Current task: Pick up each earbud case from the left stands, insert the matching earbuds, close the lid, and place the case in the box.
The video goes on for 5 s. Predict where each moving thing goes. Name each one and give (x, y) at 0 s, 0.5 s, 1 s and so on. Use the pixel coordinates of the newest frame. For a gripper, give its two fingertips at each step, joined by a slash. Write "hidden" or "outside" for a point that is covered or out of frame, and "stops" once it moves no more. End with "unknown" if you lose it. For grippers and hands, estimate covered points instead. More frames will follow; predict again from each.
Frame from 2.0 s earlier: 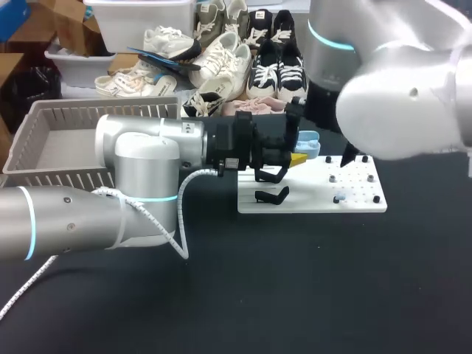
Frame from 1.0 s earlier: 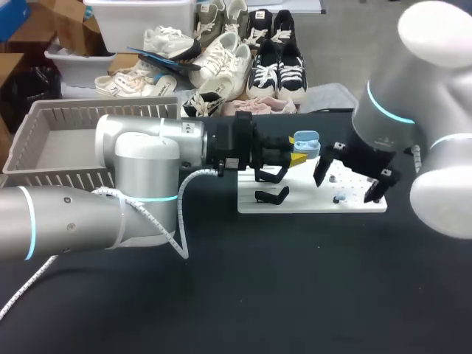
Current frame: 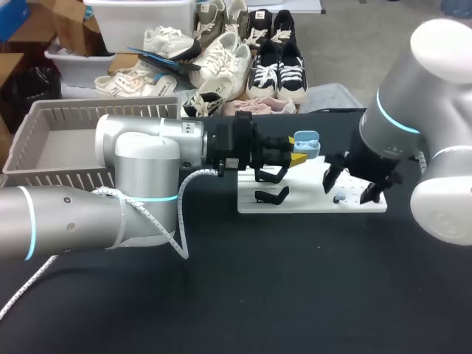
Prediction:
light blue earbud: (341, 197) (341, 197) (341, 197) (341, 197) (341, 197) (341, 197) (341, 197) (344, 192) (347, 185) (350, 178) (349, 171)
robot's right gripper: (330, 191)/(361, 199) (330, 196)/(359, 206) (334, 198)/(353, 205) (334, 199)/(351, 205) (334, 199)/(347, 204) (336, 200)/(346, 204) (338, 200)/(345, 202) (337, 196)/(343, 198) (344, 190)/(352, 192) (346, 182)/(353, 183) (346, 176)/(354, 177)

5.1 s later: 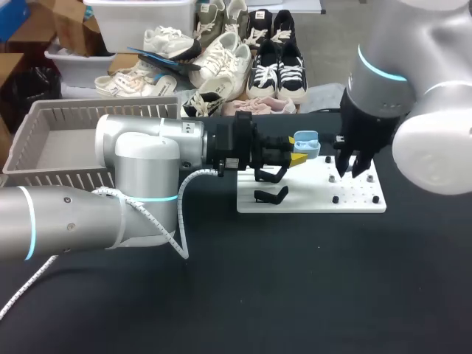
light blue earbud: (348, 169) (337, 151) (326, 146) (316, 141) (310, 139) (307, 138) (305, 137) (304, 138) (303, 142) stops
robot's right gripper: (345, 174)/(352, 174) (334, 155)/(341, 154) (321, 146)/(328, 145) (311, 142)/(318, 141) (303, 140)/(309, 138) (300, 140)/(307, 138) (301, 139)/(307, 137) (300, 140)/(306, 138) (299, 143)/(306, 141) (300, 145)/(307, 144) (300, 147)/(307, 146)

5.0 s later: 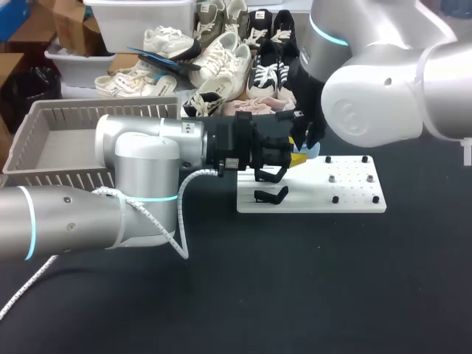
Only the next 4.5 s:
light blue earbud case: (307, 145) (307, 145) (307, 145) (307, 145) (307, 145) (307, 145) (307, 148) (307, 148) (260, 133) (198, 124)
robot's left gripper: (304, 147)/(306, 156) (304, 147)/(306, 156) (304, 147)/(306, 156) (304, 147)/(306, 156) (304, 147)/(306, 156) (304, 147)/(306, 156) (304, 147)/(306, 156) (304, 147)/(306, 156) (261, 129)/(263, 139) (188, 122)/(192, 132)
robot's right gripper: (300, 147)/(307, 146) (299, 147)/(308, 146) (298, 145)/(308, 143) (300, 140)/(311, 138) (308, 121)/(320, 120) (306, 127)/(318, 127) (306, 131)/(317, 131) (311, 131)/(324, 131) (343, 145)/(356, 147) (343, 154)/(357, 157)

